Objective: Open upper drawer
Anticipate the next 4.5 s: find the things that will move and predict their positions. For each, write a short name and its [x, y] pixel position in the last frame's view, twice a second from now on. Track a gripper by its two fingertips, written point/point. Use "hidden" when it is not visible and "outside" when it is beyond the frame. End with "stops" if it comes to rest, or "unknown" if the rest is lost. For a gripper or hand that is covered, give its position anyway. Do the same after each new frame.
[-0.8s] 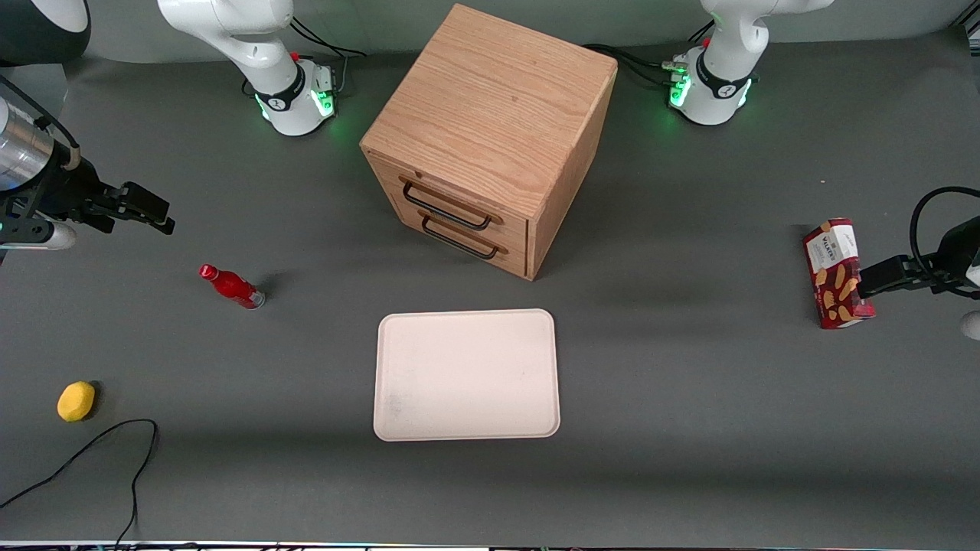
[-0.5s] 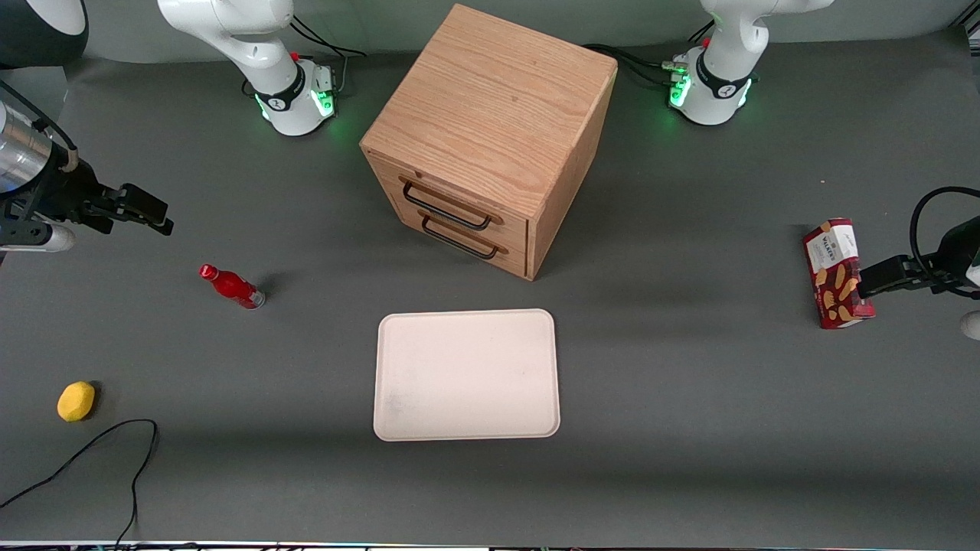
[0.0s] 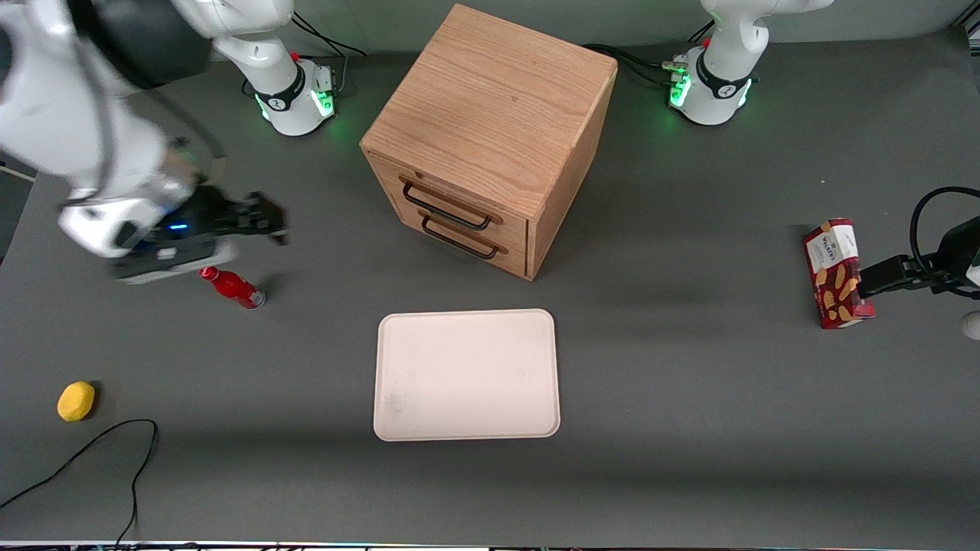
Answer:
wooden upper drawer with black handle: [478, 145] [478, 145] [478, 145] [478, 145] [469, 162] [459, 180] [450, 198] [430, 233] [418, 253] [416, 256]
left gripper: [286, 240]/[283, 216] [397, 185]/[376, 161] [442, 186]/[419, 165] [466, 206]/[446, 190] [451, 226]/[432, 211] [435, 248]/[416, 232] [418, 269]/[400, 253] [391, 301]/[372, 286] [373, 318]/[351, 301] [365, 317]/[339, 296]

